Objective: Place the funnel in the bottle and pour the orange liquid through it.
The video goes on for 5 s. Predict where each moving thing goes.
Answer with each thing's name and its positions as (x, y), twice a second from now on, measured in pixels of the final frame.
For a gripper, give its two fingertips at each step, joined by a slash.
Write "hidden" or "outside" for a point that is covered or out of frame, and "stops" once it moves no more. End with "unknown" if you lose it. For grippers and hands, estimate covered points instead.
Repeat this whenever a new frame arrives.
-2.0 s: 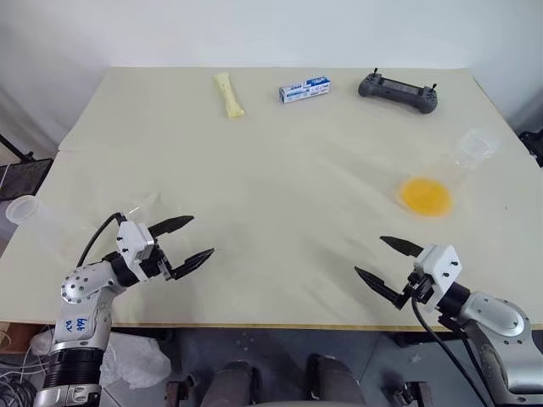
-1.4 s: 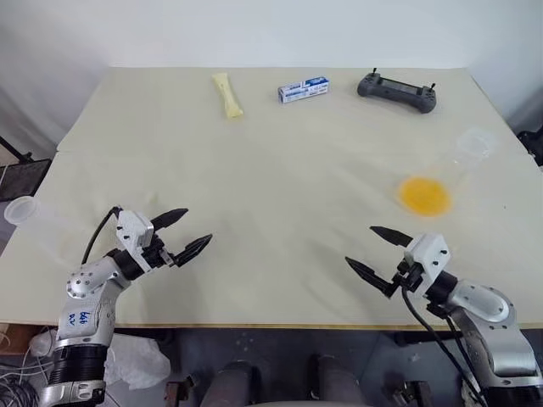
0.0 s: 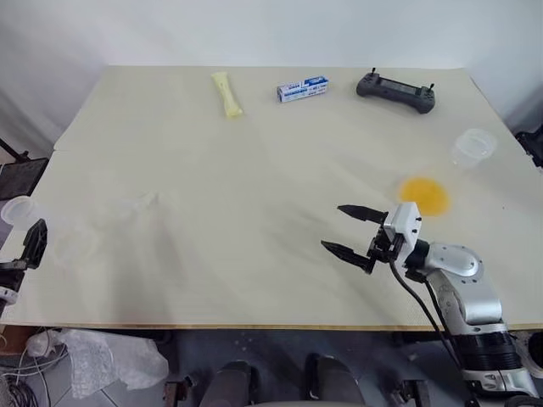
translucent plastic conical flask: (55, 231) (55, 231) (56, 229) (105, 150) (268, 153) (300, 199) stops
left gripper: (0, 224)/(42, 219) (11, 215)/(59, 214) (24, 214)/(60, 213) (84, 133)/(114, 141) (264, 131)/(276, 154) (307, 174)/(313, 198) (306, 176)/(313, 200) (266, 167)/(278, 198) (214, 160)/(235, 188) (125, 206)/(160, 219) (127, 208)/(161, 215)
right gripper: (337, 207)/(321, 241) (336, 209)/(323, 248) (334, 209)/(323, 249) (351, 209)/(337, 249) (368, 214)/(351, 253) (382, 222)/(359, 259) (383, 218)/(358, 255) (377, 218)/(356, 256) (374, 217)/(356, 256) (366, 217)/(351, 257) (363, 218)/(349, 256)

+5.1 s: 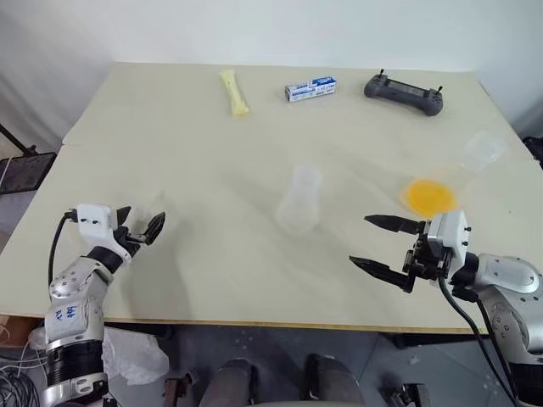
clear plastic funnel: (140, 207) (150, 189) (190, 160) (257, 144) (290, 157) (298, 162) (304, 163) stops
left gripper: (132, 206)/(165, 212) (155, 188)/(170, 192) (198, 159)/(201, 162) (258, 144)/(262, 148) (285, 155)/(287, 159) (293, 151)/(290, 164) (305, 139)/(292, 173) (298, 123)/(287, 171) (271, 162)/(270, 202) (249, 193)/(256, 226) (252, 189)/(259, 226)
right gripper: (363, 218)/(349, 256) (370, 218)/(353, 257) (377, 216)/(358, 255) (380, 213)/(360, 252) (380, 214)/(358, 253) (381, 214)/(358, 253) (383, 215)/(358, 253) (404, 216)/(374, 249) (457, 209)/(416, 227) (499, 198)/(449, 204) (493, 170)/(448, 176)

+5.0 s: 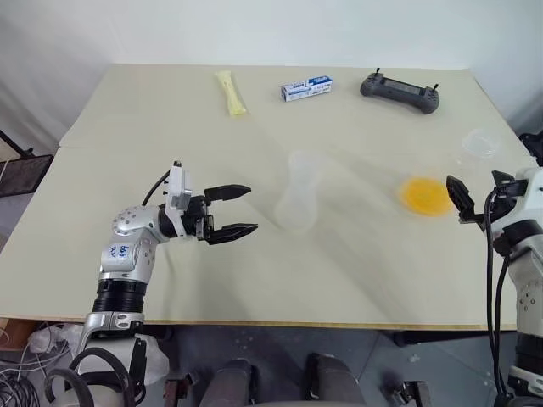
large clear plastic carafe: (449, 173) (447, 171) (444, 169) (423, 156) (385, 137) (373, 121) (362, 109) (362, 109) (361, 106) stops
left gripper: (252, 189)/(259, 226) (251, 190)/(259, 227) (251, 190)/(259, 227) (254, 185)/(262, 221) (260, 176)/(268, 211) (263, 174)/(271, 209) (265, 175)/(273, 209) (264, 175)/(272, 209) (265, 171)/(273, 206) (262, 172)/(270, 206) (260, 172)/(267, 205)
right gripper: (493, 170)/(448, 176) (487, 157)/(445, 161) (482, 146)/(443, 148) (452, 127)/(415, 133) (388, 108)/(359, 128) (345, 99)/(337, 134) (321, 104)/(319, 142) (319, 113)/(317, 150) (316, 114)/(316, 151) (316, 114)/(317, 151) (314, 119)/(317, 154)

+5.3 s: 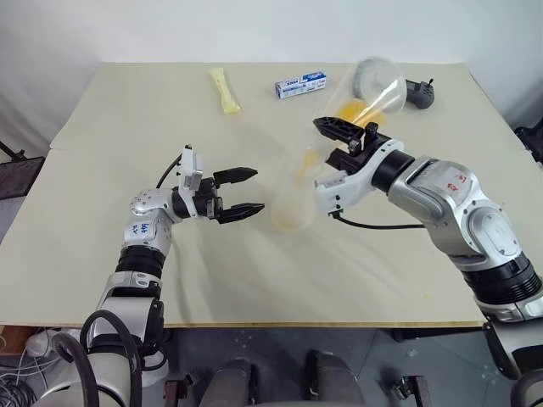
large clear plastic carafe: (361, 103) (361, 101) (361, 97) (360, 93) (359, 89) (357, 85) (357, 84) (361, 84) (377, 97) (401, 131) (417, 161)
left gripper: (258, 172)/(265, 205) (258, 172)/(265, 205) (259, 172)/(266, 205) (260, 170)/(266, 203) (260, 169)/(267, 202) (260, 169)/(267, 203) (258, 168)/(264, 202) (256, 166)/(262, 201) (256, 163)/(265, 197) (255, 154)/(270, 184) (247, 159)/(263, 184)
right gripper: (312, 121)/(316, 156) (314, 120)/(318, 155) (313, 119)/(319, 153) (312, 117)/(318, 151) (311, 115)/(317, 148) (308, 114)/(317, 147) (308, 115)/(317, 147) (312, 112)/(319, 146) (341, 99)/(334, 133) (420, 104)/(381, 109) (455, 131)/(420, 133)

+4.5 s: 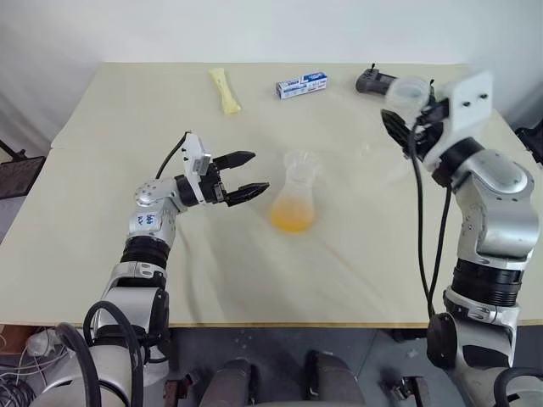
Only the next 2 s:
large clear plastic carafe: (401, 131) (417, 161) (406, 161) stops
left gripper: (255, 154)/(270, 184) (247, 159)/(263, 184) (245, 164)/(262, 188) (241, 163)/(258, 187) (216, 187)/(228, 216)
right gripper: (420, 104)/(381, 109) (455, 131)/(420, 133) (457, 123)/(417, 131) (451, 95)/(410, 109) (408, 203)/(387, 240)

